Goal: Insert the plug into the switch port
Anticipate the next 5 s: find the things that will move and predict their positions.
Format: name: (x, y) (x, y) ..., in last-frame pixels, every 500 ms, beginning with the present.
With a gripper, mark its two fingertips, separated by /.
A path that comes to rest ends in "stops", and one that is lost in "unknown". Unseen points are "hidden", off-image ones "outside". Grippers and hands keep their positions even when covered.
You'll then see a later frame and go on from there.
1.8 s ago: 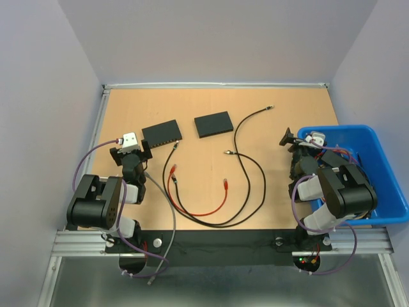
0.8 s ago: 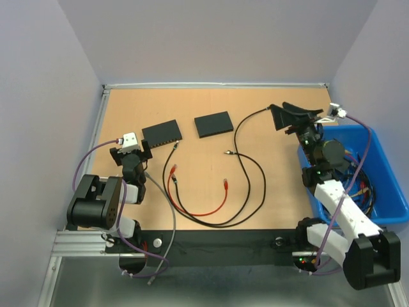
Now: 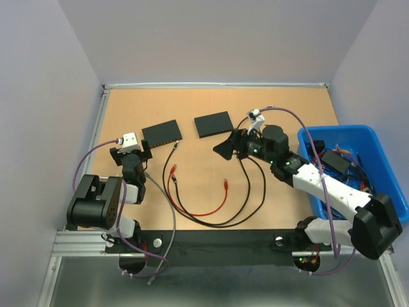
black network switch: (162, 134) (162, 134) (162, 134) (162, 134) (162, 134) (162, 134) (163, 138) (167, 146) stops
robot's left gripper: (121, 147)/(141, 142) (114, 140)/(135, 132) (106, 121)/(123, 108) (127, 98)/(141, 91) (141, 121)/(151, 116) (144, 126)/(155, 121) (147, 132)/(158, 127) (151, 142)/(162, 137) (144, 132)/(155, 127) (142, 138)/(154, 134) (138, 147)/(151, 143)
robot's right gripper: (213, 149)/(226, 146) (204, 171)/(219, 165) (200, 164)/(216, 158) (200, 166)/(216, 160) (202, 167)/(219, 162) (203, 168)/(220, 162) (206, 169)/(222, 163) (207, 171)/(223, 165) (195, 167)/(212, 165) (185, 160)/(200, 159) (177, 153)/(191, 153)

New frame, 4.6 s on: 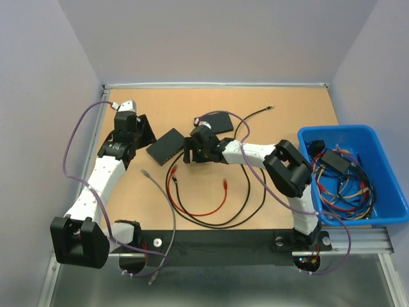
black ethernet cable: (217, 191) (217, 191) (217, 191) (218, 191) (226, 194) (235, 194) (240, 193) stops
red ethernet cable: (195, 195) (195, 195) (195, 195) (197, 195) (206, 194) stops
robot's left gripper: (141, 139)/(153, 135) (138, 149)/(151, 145) (138, 147)/(150, 144) (138, 147)/(150, 144) (136, 147)/(149, 144) (151, 139)/(163, 137) (172, 152)/(181, 148) (180, 152)/(187, 147) (188, 147)/(188, 147) (184, 147)/(184, 147) (183, 144)/(183, 144)
robot's right gripper: (184, 160)/(199, 159) (177, 152)/(190, 151) (179, 149)/(189, 149) (179, 148)/(182, 148) (183, 150)/(183, 150) (181, 150)/(181, 150) (181, 159)/(181, 159) (182, 159)/(182, 159) (184, 157)/(184, 157) (181, 155)/(189, 151) (182, 159)/(188, 156)

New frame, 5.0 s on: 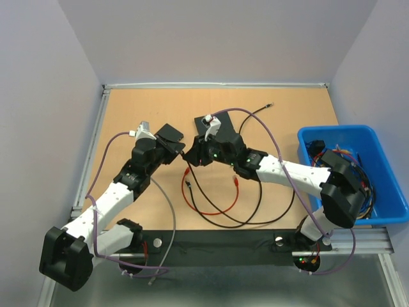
black ethernet cable: (241, 191) (242, 190) (242, 189) (242, 189) (242, 189) (242, 189) (241, 188) (240, 184) (240, 178) (247, 168) (243, 163)
robot's left gripper: (183, 144)/(183, 144) (183, 143)/(183, 143) (183, 142)/(183, 142) (183, 142)/(184, 142) (184, 142)/(185, 141) (183, 145)/(187, 141) (149, 136)/(162, 125) (145, 133)/(156, 126) (150, 133)/(160, 126) (151, 132)/(160, 127) (155, 132)/(163, 127)
robot's right gripper: (182, 159)/(188, 156) (183, 162)/(185, 161) (182, 161)/(186, 159) (182, 158)/(186, 156) (183, 155)/(185, 154) (184, 156)/(185, 155) (189, 160)/(190, 159) (183, 159)/(185, 158) (186, 153)/(187, 152) (195, 145)/(197, 144) (187, 147)/(188, 147)

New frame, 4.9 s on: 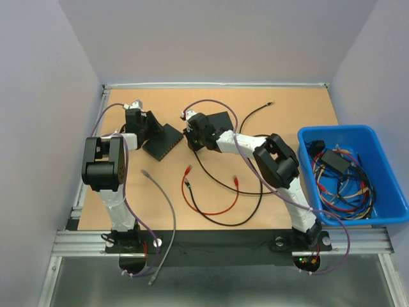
black ethernet cable: (243, 164) (242, 160) (241, 158) stops
robot's left gripper: (154, 132)/(162, 127) (156, 130)/(165, 126) (155, 129)/(165, 124) (156, 130)/(164, 126) (156, 130)/(164, 126) (159, 128)/(167, 125) (160, 127)/(168, 125) stops
robot's right gripper: (189, 147)/(190, 147) (184, 150)/(185, 149) (182, 147)/(183, 146) (181, 147)/(182, 146) (181, 147)/(182, 146) (181, 147)/(182, 146) (181, 147)/(182, 146) (180, 147)/(182, 146) (180, 148)/(181, 148) (180, 152)/(181, 151) (183, 152)/(184, 151)

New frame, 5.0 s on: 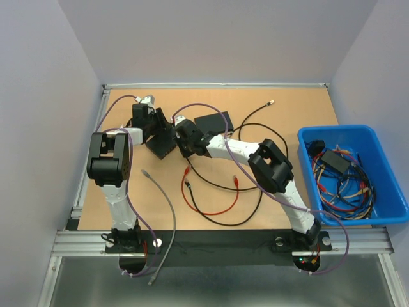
robot's right gripper: (183, 152)/(184, 151) (181, 151)/(183, 150) (180, 152)/(182, 151) (180, 152)/(181, 152) (180, 151)/(181, 150) (179, 150)/(181, 149) (179, 150)/(180, 149) (178, 147)/(179, 146) (177, 148)/(179, 148) (177, 147)/(178, 146) (175, 145)/(176, 145)

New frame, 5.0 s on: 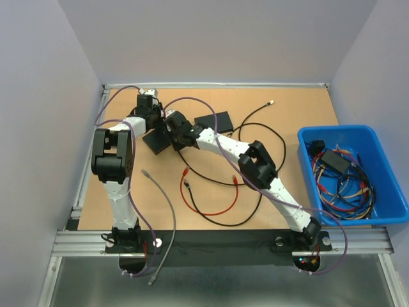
black network switch: (160, 136) (157, 132) (156, 130) (157, 130) (157, 130) (155, 127) (154, 122) stops
robot's left gripper: (163, 124)/(168, 123) (160, 120)/(165, 119) (155, 118)/(160, 116) (157, 119)/(161, 118) (157, 118)/(161, 118) (154, 117)/(158, 117) (152, 116)/(156, 116) (164, 119)/(167, 119) (163, 121)/(171, 120) (152, 119)/(163, 115) (166, 140)/(176, 137)
robot's right gripper: (175, 145)/(176, 145) (171, 142)/(173, 141) (169, 138)/(170, 137) (171, 136)/(172, 135) (169, 135)/(170, 134) (167, 134)/(168, 133) (165, 132)/(166, 131) (164, 123)/(165, 123) (167, 122)/(173, 119) (176, 102)/(191, 97) (187, 139)/(199, 137)

